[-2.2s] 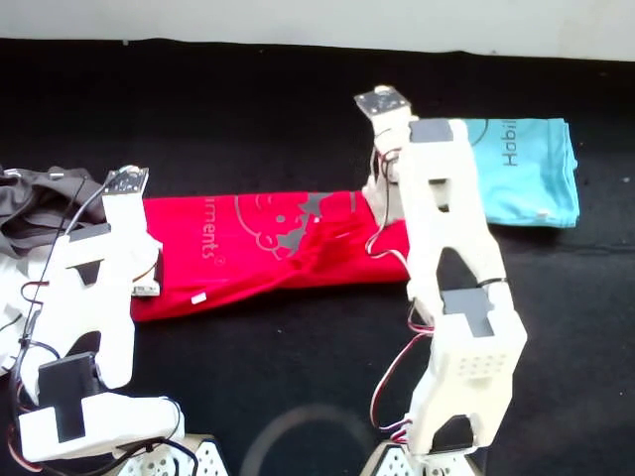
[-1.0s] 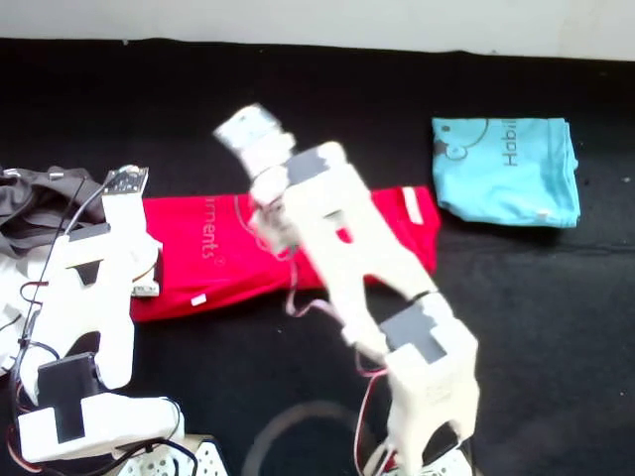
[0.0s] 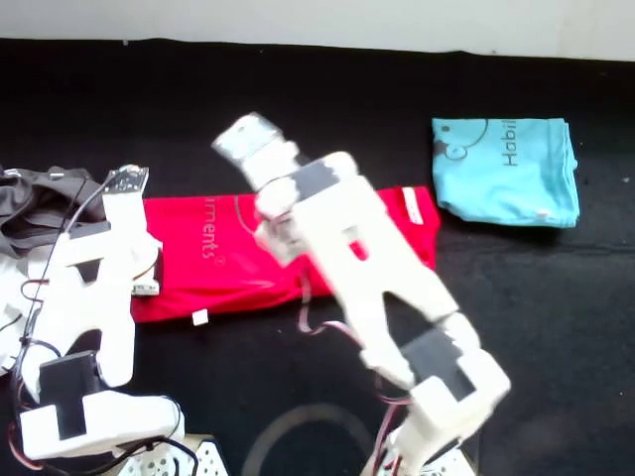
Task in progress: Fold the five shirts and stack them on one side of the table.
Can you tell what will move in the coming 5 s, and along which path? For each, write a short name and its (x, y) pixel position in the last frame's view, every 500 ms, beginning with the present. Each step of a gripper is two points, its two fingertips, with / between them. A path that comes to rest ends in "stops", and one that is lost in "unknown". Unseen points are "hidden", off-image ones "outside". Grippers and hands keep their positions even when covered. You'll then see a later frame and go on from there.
red shirt: (278, 252) (278, 252) (277, 252) (276, 250) (294, 246) (311, 242) (327, 240) (334, 239) (333, 240) (333, 245) (333, 249)
left gripper: (149, 275)/(159, 275) (115, 255)/(148, 265) (115, 247)/(149, 262) (147, 254)/(157, 258) (225, 240)/(235, 244) (302, 226)/(312, 231) (356, 227)/(365, 232) (371, 222)/(384, 230) (343, 230)/(359, 240) (344, 266)/(356, 273) (351, 267)/(361, 273)
right gripper: (293, 258)/(303, 252) (370, 249)/(382, 244) (425, 286)/(438, 283) (441, 322)/(453, 321) (445, 335)/(457, 335) (448, 349)/(460, 349) stops

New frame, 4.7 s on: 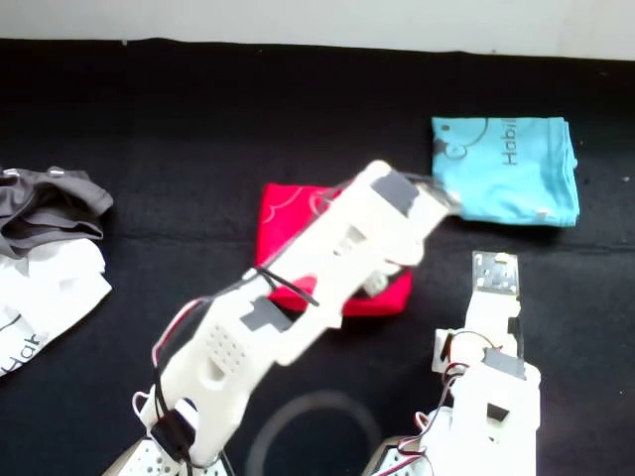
left gripper: (362, 286)/(372, 292) (341, 250)/(352, 256) (366, 218)/(376, 223) (380, 215)/(390, 220) (385, 204)/(395, 209) (358, 211)/(368, 216) (371, 215)/(381, 220) (353, 214)/(364, 219) (330, 232)/(341, 238) (305, 272)/(316, 278) (285, 255)/(296, 260)

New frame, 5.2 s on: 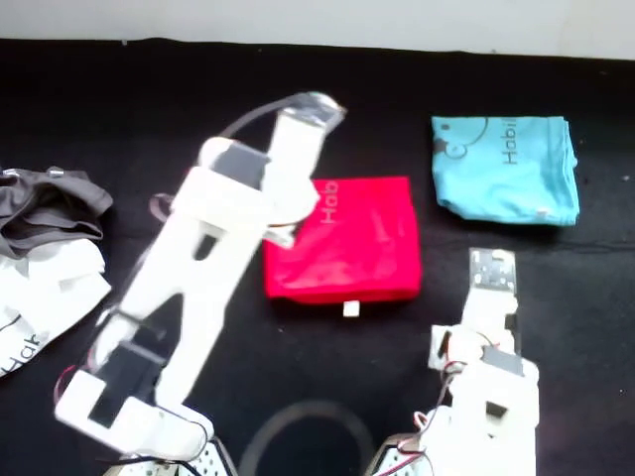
red shirt: (342, 240) (343, 240) (343, 240) (344, 240) (358, 229) (423, 177) (480, 153) (511, 154) (515, 165) stops
left gripper: (278, 241)/(289, 246) (203, 262)/(214, 264) (184, 278)/(195, 280) (183, 282)/(193, 283) (183, 282)/(193, 283) (183, 282)/(193, 283) (183, 282)/(193, 283) (183, 282)/(193, 283) (183, 282)/(193, 283) (183, 282)/(193, 283) (166, 277)/(178, 278)
right gripper: (446, 348)/(459, 350) (418, 275)/(445, 275) (375, 234)/(415, 231) (365, 228)/(401, 225) (388, 217)/(399, 216) (445, 164)/(456, 164) (494, 149)/(504, 149) (536, 156)/(547, 156) (541, 172)/(552, 172) (547, 152)/(583, 164) (545, 151)/(583, 162)

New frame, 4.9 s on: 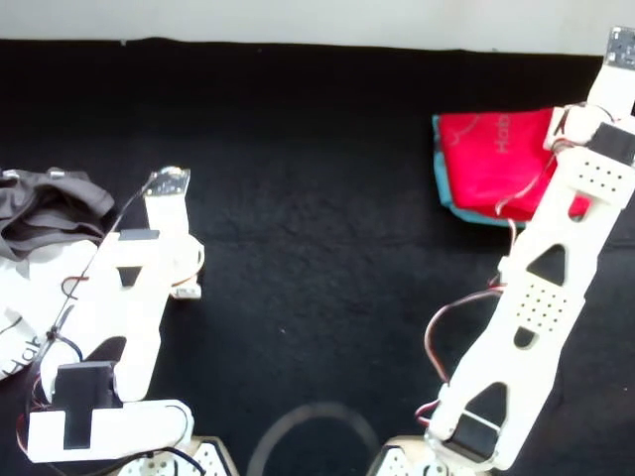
white shirt: (42, 299) (42, 299) (42, 299) (42, 299) (73, 283) (137, 257) (176, 255) (215, 253) (217, 251) (244, 226) (312, 195)
dark gray shirt: (47, 211) (47, 211) (47, 211) (47, 211) (45, 201) (44, 190) (51, 197) (58, 205) stops
royal blue shirt: hidden hidden hidden hidden hidden (65, 305) (98, 300) (131, 295) (132, 294) (135, 288) (139, 281)
left gripper: (183, 282)/(193, 283) (102, 261)/(116, 258) outside outside outside (133, 243)/(144, 245) (137, 242)/(149, 244) (142, 242)/(154, 243) (127, 259)/(157, 260) (112, 271)/(145, 272) (127, 287)/(160, 288)
right gripper: (550, 150)/(586, 162) (528, 157)/(570, 164) (510, 139)/(558, 146) (443, 216)/(488, 212) (420, 267)/(463, 256) (396, 284)/(436, 270) (348, 303)/(384, 282) (300, 323)/(331, 294) (278, 312)/(300, 291) (351, 237)/(362, 232) (438, 167)/(450, 166)

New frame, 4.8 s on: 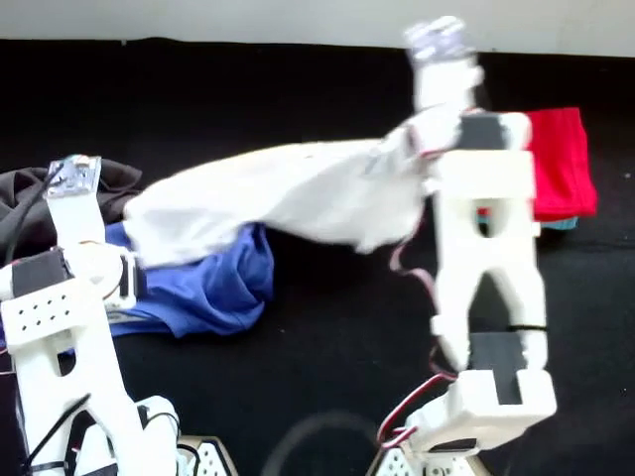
white shirt: (290, 198) (345, 191) (387, 187) (374, 197) (356, 201) (335, 204) (321, 208) (314, 205) (306, 207) (308, 210) (311, 210)
royal blue shirt: (139, 282) (139, 280) (133, 280) (105, 284) (95, 289) (91, 294) stops
left gripper: (112, 286)/(145, 286) (149, 288)/(183, 293) (179, 291)/(214, 298) outside outside outside outside (20, 228)/(67, 224) (136, 251)/(181, 263) (238, 248)/(278, 262) (266, 240)/(307, 253)
right gripper: (422, 173)/(434, 171) (464, 159)/(475, 160) (491, 151)/(503, 153) (463, 163)/(475, 164) (421, 175)/(433, 174) (370, 187)/(382, 183) (320, 189)/(332, 183) (279, 190)/(291, 185) (263, 185)/(289, 170) (354, 169)/(393, 158) (402, 162)/(442, 156)

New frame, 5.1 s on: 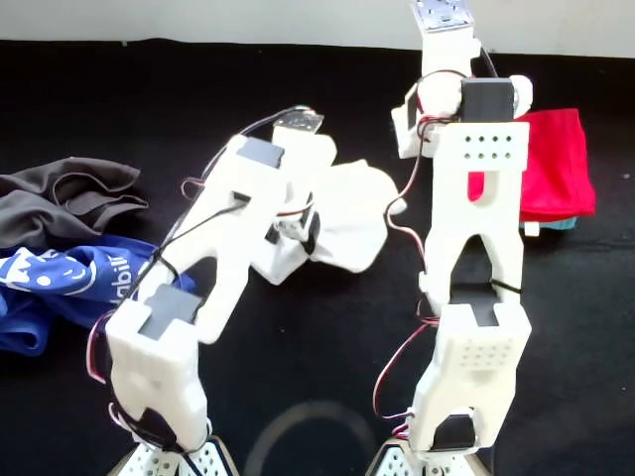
white shirt: (312, 210) (309, 202) (308, 200) (302, 200) (312, 208) (314, 208) (315, 208) (288, 196) (275, 193) (269, 189) (263, 185)
left gripper: (269, 238)/(310, 252) (256, 216)/(297, 225) (249, 209)/(291, 219) (229, 198)/(271, 203) (247, 221)/(278, 228) (253, 226)/(284, 233) (258, 226)/(274, 230) (187, 186)/(198, 189) (155, 186)/(166, 187) (151, 184)/(162, 185) (150, 179)/(161, 180)
right gripper: (408, 162)/(449, 156) (408, 162)/(449, 156) (408, 162)/(449, 156) (408, 162)/(449, 156) (408, 162)/(449, 156) (409, 169)/(450, 163) (409, 180)/(450, 173) (345, 237)/(380, 221) (328, 267)/(360, 247) (339, 241)/(361, 228) (351, 205)/(363, 199)

